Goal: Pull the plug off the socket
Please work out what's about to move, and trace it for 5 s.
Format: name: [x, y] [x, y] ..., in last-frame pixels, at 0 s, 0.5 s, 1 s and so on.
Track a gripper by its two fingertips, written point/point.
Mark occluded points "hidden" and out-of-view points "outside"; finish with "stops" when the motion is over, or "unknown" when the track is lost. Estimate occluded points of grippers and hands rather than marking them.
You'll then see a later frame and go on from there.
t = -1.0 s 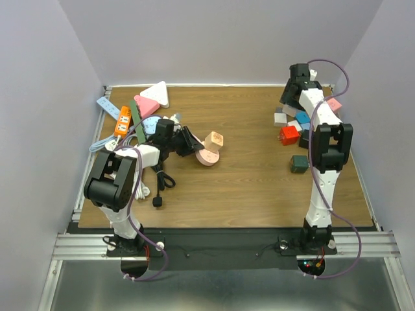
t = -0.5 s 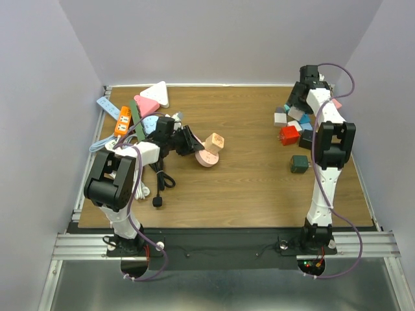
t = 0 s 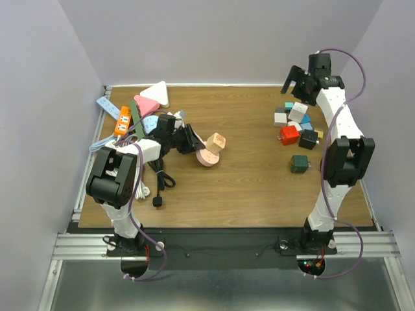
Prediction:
round pink power socket: [207, 156] [207, 156] [207, 157] [208, 157] [210, 158] [210, 158] [215, 155] [221, 155] [223, 153] stops
beige cube plug: [216, 143] [216, 143] [216, 145] [217, 146] [220, 146] [220, 147] [225, 144] [231, 144] [233, 142] stops
robot's left gripper: [200, 149]/[205, 147] [200, 149]/[205, 146] [200, 148]/[205, 146] [201, 149]/[206, 147] [203, 149]/[209, 147] [203, 150]/[208, 147] [206, 147]/[211, 145] [212, 148]/[217, 146] [215, 145]/[220, 143] [221, 141]/[225, 139] [215, 147]/[220, 145]
robot's right gripper: [280, 93]/[299, 101] [221, 136]/[236, 144] [210, 133]/[225, 142] [214, 138]/[231, 147] [210, 141]/[225, 152] [211, 147]/[220, 155] [218, 143]/[227, 150] [226, 145]/[235, 151] [228, 141]/[238, 147] [235, 136]/[246, 141] [227, 143]/[237, 147]

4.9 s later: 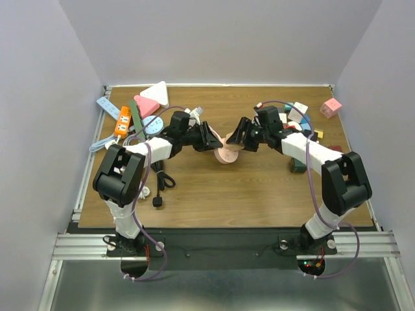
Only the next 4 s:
round pink power socket: [226, 153] [222, 154] [207, 148] [199, 147] [192, 146] [192, 150] stops
beige cube plug: [235, 141] [231, 142] [256, 123] [292, 117] [309, 123] [316, 125] stops
robot's left gripper: [216, 146]/[221, 144] [210, 149]/[215, 147] [193, 144]/[198, 141] [190, 143]/[195, 140] [182, 142]/[187, 139] [177, 141]/[187, 136] [169, 122]/[184, 117] [156, 115]/[172, 114] [150, 130]/[167, 127]
robot's right gripper: [229, 142]/[239, 147] [223, 144]/[233, 149] [250, 125]/[260, 129] [294, 112]/[307, 119] [304, 121]/[317, 129] [299, 111]/[318, 122] [293, 107]/[310, 118] [294, 123]/[310, 133] [298, 134]/[313, 142]

